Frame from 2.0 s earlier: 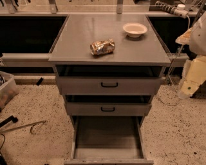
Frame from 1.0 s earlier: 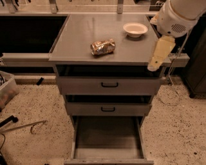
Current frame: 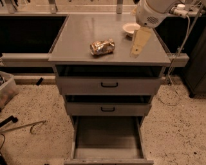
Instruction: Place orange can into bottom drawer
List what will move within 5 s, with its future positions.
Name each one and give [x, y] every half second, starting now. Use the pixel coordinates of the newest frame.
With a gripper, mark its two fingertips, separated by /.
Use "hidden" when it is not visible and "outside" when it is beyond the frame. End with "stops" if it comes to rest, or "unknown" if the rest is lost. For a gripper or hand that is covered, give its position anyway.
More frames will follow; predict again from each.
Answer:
orange can: [103, 47] [103, 47] [103, 47] [103, 47] [103, 47] [103, 47] [103, 47] [104, 45] [107, 41] [110, 36] [117, 19]
robot gripper: [133, 57]/[131, 13] [123, 58]/[119, 19] [113, 59]/[107, 24] [106, 59]/[98, 27] [104, 58]/[96, 26] [104, 57]/[95, 26] [107, 58]/[99, 28] [108, 55]/[102, 32] [110, 49]/[105, 30] [112, 43]/[108, 28] [119, 30]/[117, 11]

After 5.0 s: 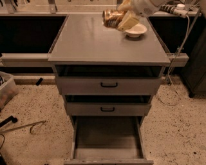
orange can: [117, 19] [119, 12] [123, 17] [124, 45] [125, 73] [123, 83] [123, 103] [118, 111] [116, 113] [113, 125] [110, 134]
robot gripper: [119, 30]/[117, 11] [120, 25]/[120, 2] [125, 29]/[124, 5] [125, 57]/[125, 35] [125, 84]/[127, 65] [123, 92]/[125, 74] [121, 112]/[124, 96] [117, 119]/[120, 105] [115, 121]/[119, 108] [111, 133]/[116, 120] [108, 141]/[113, 129]

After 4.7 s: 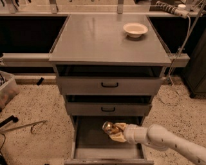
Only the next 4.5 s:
orange can: [111, 129] [109, 136] [107, 140] [105, 141] [105, 143] [106, 144] [106, 145] [106, 146] stops
robot gripper: [110, 136]/[115, 124] [107, 143]/[112, 131] [105, 146]/[110, 135] [103, 147]/[108, 137] [103, 149]/[108, 139] [104, 150]/[109, 140] [104, 150]/[109, 141] [104, 150]/[109, 141] [104, 153]/[111, 140] [103, 156]/[114, 137]

